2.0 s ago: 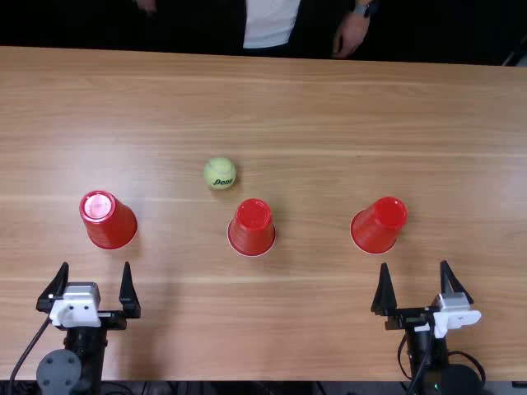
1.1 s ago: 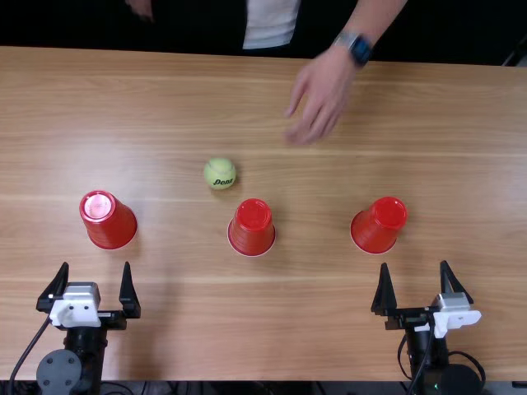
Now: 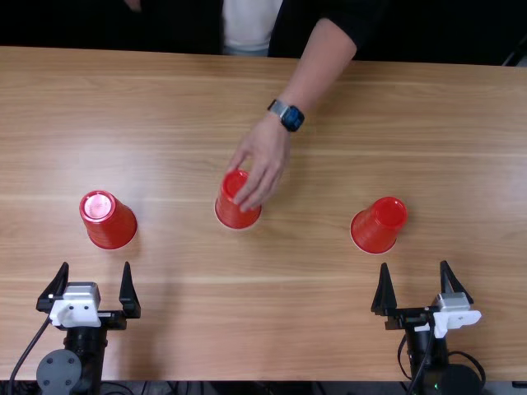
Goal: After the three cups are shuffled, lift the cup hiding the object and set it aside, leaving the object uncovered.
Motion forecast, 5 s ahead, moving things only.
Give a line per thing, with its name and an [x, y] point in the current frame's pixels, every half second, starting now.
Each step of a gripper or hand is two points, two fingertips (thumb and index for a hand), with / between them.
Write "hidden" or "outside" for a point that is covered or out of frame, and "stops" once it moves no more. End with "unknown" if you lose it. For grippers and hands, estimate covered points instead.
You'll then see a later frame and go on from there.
red plastic cup: [238, 201] [247, 218] [249, 221] [257, 237] [351, 243] [360, 223] [361, 221] [359, 220] [315, 192] [178, 165] [143, 195]
red plastic cup: [378, 225] [378, 225] [378, 225] [360, 212] [249, 206] [246, 225] stops
red plastic cup: [108, 220] [108, 220] [108, 220] [108, 220] [108, 220] [108, 220] [108, 220] [111, 222] [171, 256] [316, 268] [349, 242]
hand on the left: [139, 7]/[134, 12] [142, 10]/[137, 15] [206, 93]/[199, 112] [227, 193]/[247, 215] [319, 211]/[348, 231] [331, 179]/[360, 197] [172, 154]/[166, 176] [117, 170]/[104, 205] [169, 204]/[168, 240] [280, 229]/[308, 259] [313, 202]/[344, 226]
hand on the right: [227, 171]/[236, 202] [242, 175]/[282, 220] [334, 168]/[368, 206] [344, 161]/[367, 199] [244, 143]/[245, 184] [248, 152]/[245, 181] [343, 146]/[353, 173] [357, 172]/[364, 206] [318, 144]/[316, 177] [184, 121]/[169, 151] [158, 130]/[133, 158]

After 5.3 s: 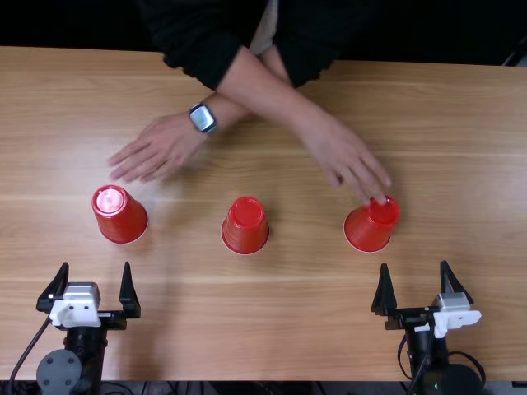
hand on the left: [336, 184]/[367, 203] [179, 49]/[171, 53] [175, 31]/[169, 44] [181, 31]/[178, 41] outside outside outside [159, 11]/[148, 16] [174, 12]/[165, 18] [188, 17]/[183, 24] [193, 22]/[191, 30]
hand on the right: [140, 137]/[110, 163] [353, 50]/[355, 58] [356, 48]/[347, 58] [369, 54]/[368, 60] [346, 50]/[343, 57] [334, 43]/[331, 50] [346, 39]/[345, 44] [349, 44]/[348, 50] [353, 45]/[351, 52] [363, 49]/[362, 55] [372, 52]/[371, 58]
robot's left gripper: [68, 266]/[125, 265] [68, 266]/[125, 265] [68, 266]/[126, 265] [49, 269]/[113, 268] [43, 280]/[109, 277] [35, 271]/[103, 268] [40, 255]/[107, 253] [51, 242]/[114, 240] [68, 216]/[125, 215] [76, 201]/[131, 201] [78, 198]/[131, 199]
robot's right gripper: [384, 261]/[441, 257] [384, 261]/[441, 257] [384, 261]/[442, 257] [396, 258]/[459, 254] [409, 259]/[475, 255] [404, 255]/[468, 253] [396, 257]/[457, 254] [396, 244]/[457, 242] [396, 243]/[457, 241] [394, 248]/[454, 247] [396, 250]/[456, 249]

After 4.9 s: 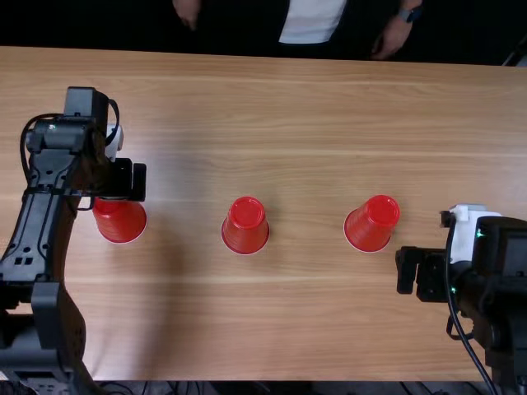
red plastic cup: [119, 214] [116, 213] [113, 212] [101, 209] [50, 202] [6, 237] [15, 257] [17, 264] [18, 268] hidden hidden
hand on the left: [195, 21]/[193, 30] [188, 24]/[186, 32] [181, 27]/[179, 34] [176, 29]/[174, 37] [177, 31]/[175, 38] stops
hand on the right: [375, 52]/[373, 58] [366, 51]/[364, 58] [358, 51]/[356, 57] [351, 50]/[350, 57] stops
robot's left gripper: [81, 195]/[134, 195] [74, 202]/[124, 204] [85, 215]/[117, 216] [75, 207]/[109, 208] [13, 214]/[50, 205] outside/[10, 241] outside/[17, 255] outside/[26, 258] outside/[13, 235] [14, 247]/[83, 235] [33, 270]/[101, 263]

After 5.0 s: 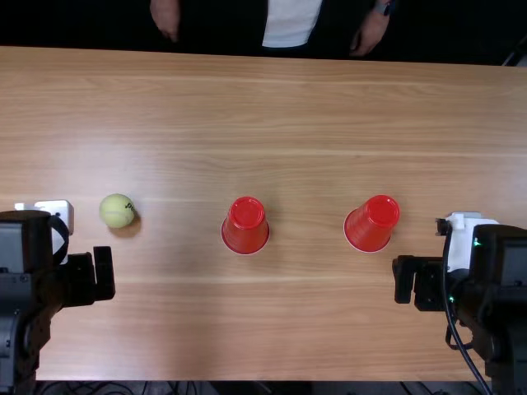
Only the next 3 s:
robot's left gripper: [33, 270]/[101, 263] [35, 311]/[102, 303] [49, 324]/[110, 316] [54, 315]/[113, 307] [56, 282]/[114, 275] [65, 267]/[121, 263] [64, 267]/[121, 263]
robot's right gripper: [393, 259]/[453, 256] [397, 294]/[459, 289] [394, 322]/[455, 317] [391, 331]/[451, 326] [406, 277]/[473, 272] [388, 261]/[448, 256] [381, 262]/[439, 257]

